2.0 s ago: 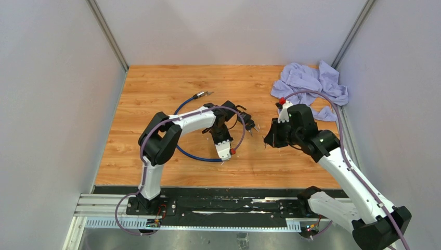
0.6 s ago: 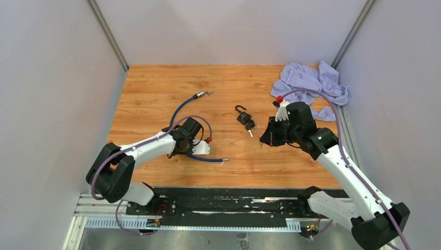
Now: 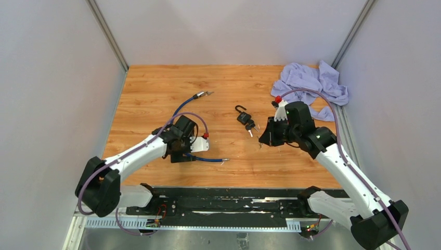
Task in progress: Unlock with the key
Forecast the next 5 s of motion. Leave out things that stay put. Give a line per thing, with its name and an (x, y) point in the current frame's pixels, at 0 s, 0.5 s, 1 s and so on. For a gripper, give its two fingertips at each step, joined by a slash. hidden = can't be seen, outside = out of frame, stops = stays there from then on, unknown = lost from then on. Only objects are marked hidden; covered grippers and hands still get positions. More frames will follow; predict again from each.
robot's left gripper: (176, 136)/(178, 156) (172, 128)/(175, 148) (178, 140)/(176, 154) (175, 140)/(173, 149) (175, 140)/(174, 145) (177, 142)/(176, 149) (175, 145)/(173, 151) (173, 147)/(173, 148) (174, 140)/(173, 147) (177, 144)/(174, 150) (176, 144)/(175, 148)

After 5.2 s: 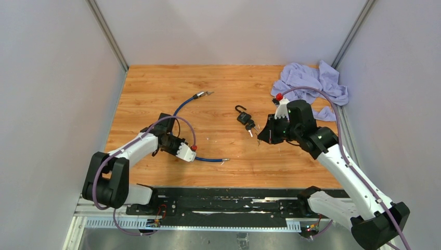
robot's left gripper: (176, 144)/(174, 147) (173, 145)/(172, 147) (172, 143)/(171, 146) (172, 145)/(170, 150) (170, 144)/(170, 145) (172, 142)/(172, 143) (177, 143)/(176, 144) (176, 142)/(176, 143) (177, 143)/(175, 144) (182, 139)/(177, 144) (189, 131)/(181, 144)

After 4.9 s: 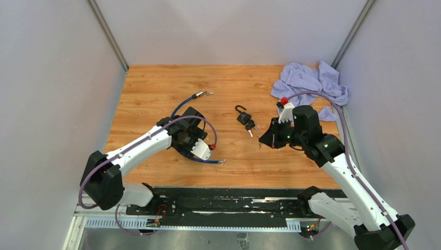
small silver keys on a ring: (260, 144) (261, 146) (261, 146) (261, 146) (261, 146) (262, 146) (260, 145) (247, 149) (233, 152) (229, 153) (227, 150)
robot's left gripper: (190, 130)/(181, 144) (189, 140)/(180, 151) (187, 143)/(182, 149) (184, 147)/(182, 151) (183, 147)/(181, 149) (184, 145)/(182, 147) (197, 123)/(197, 125) (205, 124)/(204, 126) (209, 140)/(208, 143) (211, 143)/(210, 145) (212, 139)/(212, 141)
robot's right gripper: (260, 139)/(260, 139) (261, 140)/(261, 140) (261, 141)/(262, 141) (262, 140)/(262, 140) (262, 140)/(262, 140) (262, 141)/(262, 141) (260, 140)/(260, 139) (236, 139)/(236, 139) (228, 149)/(228, 148) (228, 152)/(228, 152) (226, 148)/(226, 148)

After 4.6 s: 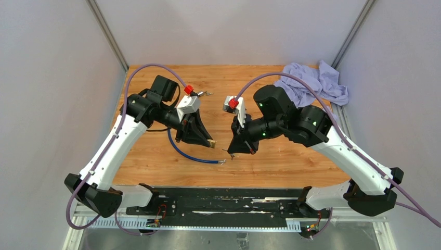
small silver keys on a ring: (229, 153) (226, 149) (225, 148) (224, 147) stops
robot's right gripper: (228, 151)/(228, 151) (225, 146)/(225, 146) (222, 145)/(222, 144) (222, 144)/(222, 144) (221, 146)/(221, 145) (221, 145)/(221, 145) (220, 147)/(220, 147) (220, 147)/(220, 147) (219, 145)/(219, 145) (219, 146)/(219, 146) (217, 142)/(217, 142)

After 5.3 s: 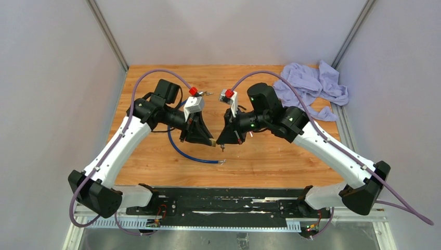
small brass padlock: (212, 142) (210, 137) (208, 129) (209, 124) (208, 125) (209, 123) stops
small silver keys on a ring: (221, 146) (218, 140) (216, 132) (218, 130) (217, 128) stops
robot's left gripper: (213, 141)/(213, 143) (212, 136)/(211, 138) (209, 129)/(209, 130) (209, 123)/(209, 124) (209, 123)/(209, 125) (209, 121)/(208, 123) stops
robot's right gripper: (216, 142)/(217, 142) (215, 137)/(215, 137) (212, 130)/(212, 130) (212, 126)/(214, 123) (212, 127)/(217, 119) (212, 129)/(217, 119) (213, 131)/(217, 119) (216, 125)/(220, 118) (217, 123)/(217, 121) stops

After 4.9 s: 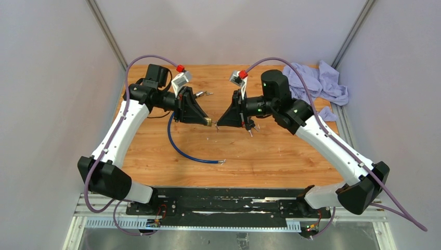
small silver keys on a ring: (216, 126) (215, 126) (214, 125) (211, 124) (207, 124) (209, 123) (209, 121) (208, 119) (209, 120) stops
robot's right gripper: (217, 123)/(217, 122) (216, 122)/(216, 122) (214, 121)/(214, 121) (210, 121)/(210, 121) (205, 120)/(205, 119) (212, 125)/(212, 119) (207, 126)/(209, 120) (205, 122)/(207, 118) (208, 123)/(210, 118) (213, 127)/(214, 122) (207, 116)/(209, 112)

